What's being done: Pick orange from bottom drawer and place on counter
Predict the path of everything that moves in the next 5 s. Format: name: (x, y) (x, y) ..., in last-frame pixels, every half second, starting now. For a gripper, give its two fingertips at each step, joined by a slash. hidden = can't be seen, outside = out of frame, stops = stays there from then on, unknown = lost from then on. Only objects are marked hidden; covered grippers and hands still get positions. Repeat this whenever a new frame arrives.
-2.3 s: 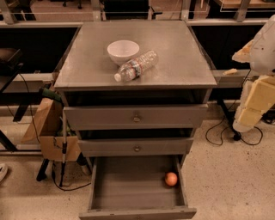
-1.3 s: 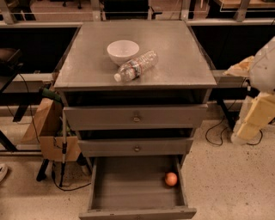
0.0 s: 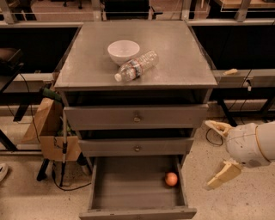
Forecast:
robot gripper: (205, 122)/(205, 188) (191, 128)/(190, 186) (172, 144)/(168, 191) (171, 149)/(165, 193) (170, 155)/(163, 195) (167, 158)/(161, 195) (164, 156)/(162, 190) (164, 156)/(162, 190) (163, 158)/(162, 190) (167, 159)/(165, 190) (170, 159)/(168, 189)

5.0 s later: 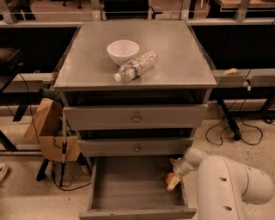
robot gripper: (170, 159)/(168, 189) (170, 161)/(170, 192) (166, 162)/(169, 193) (164, 162)/(168, 193) (163, 162)/(168, 193) (163, 162)/(168, 192) (164, 162)/(169, 192) (165, 163)/(170, 193) (167, 166)/(171, 193) (169, 170)/(171, 192) (170, 173)/(171, 190)

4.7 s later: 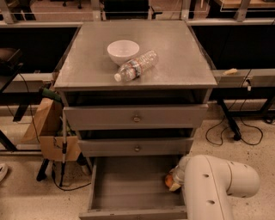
orange: (171, 180) (172, 181) (173, 181) (180, 181) (183, 173) (184, 159) (190, 143) (191, 141) (196, 138) (204, 118) (206, 110)
robot gripper: (169, 172)/(171, 190) (171, 173)/(171, 190) (172, 173)/(173, 190) (178, 172)/(180, 191) (179, 164)/(183, 183) (181, 149)/(184, 169) (187, 132)/(190, 154) (188, 131)/(191, 153) (192, 126)/(195, 150) (197, 103)/(203, 132) (198, 95)/(204, 126)

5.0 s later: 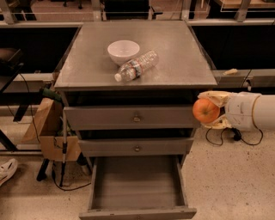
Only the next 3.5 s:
orange: (206, 110) (190, 84) (176, 59) (177, 50) (185, 52) (190, 53) (194, 55) (168, 50)
robot gripper: (198, 95)/(204, 126) (182, 70)/(188, 99) (170, 44)/(175, 73) (171, 37)/(176, 64) (179, 40)/(183, 65) (183, 41)/(189, 67) (188, 42)/(194, 69) (190, 25)/(202, 79)

